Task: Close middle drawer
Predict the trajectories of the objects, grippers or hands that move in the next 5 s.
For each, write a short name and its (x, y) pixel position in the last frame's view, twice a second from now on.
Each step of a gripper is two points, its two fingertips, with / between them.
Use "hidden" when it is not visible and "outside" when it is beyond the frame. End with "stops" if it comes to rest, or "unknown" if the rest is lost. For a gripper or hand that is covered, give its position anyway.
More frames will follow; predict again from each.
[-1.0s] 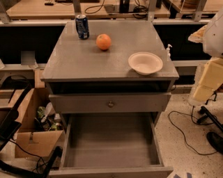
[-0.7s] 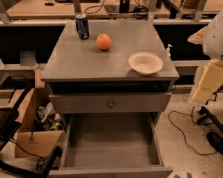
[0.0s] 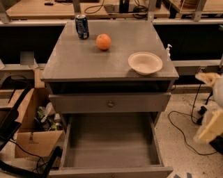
robot gripper: (196, 76)/(196, 140) (199, 90)/(198, 150) (199, 100)/(196, 159) (193, 115)/(189, 169) (187, 130)/(181, 174) (180, 148)/(175, 169) (174, 161)/(174, 164) (171, 166)/(172, 169) (169, 171)/(169, 174) outside (173, 177)/(174, 177)

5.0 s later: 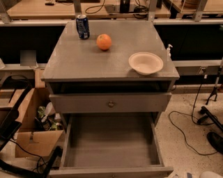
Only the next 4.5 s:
gray wooden drawer with round knob: (111, 145) (111, 144) (111, 139) (111, 135) (111, 133) (111, 132) (111, 130) (111, 126) (111, 120) (111, 118)
robot gripper: (173, 177)/(174, 177) (149, 175)/(149, 177) (146, 171)/(146, 175) (145, 166)/(145, 170) (145, 164)/(145, 168) (141, 161)/(141, 165) (139, 157)/(139, 161) (138, 152)/(139, 155) (137, 140)/(137, 143) (136, 136)/(136, 139)

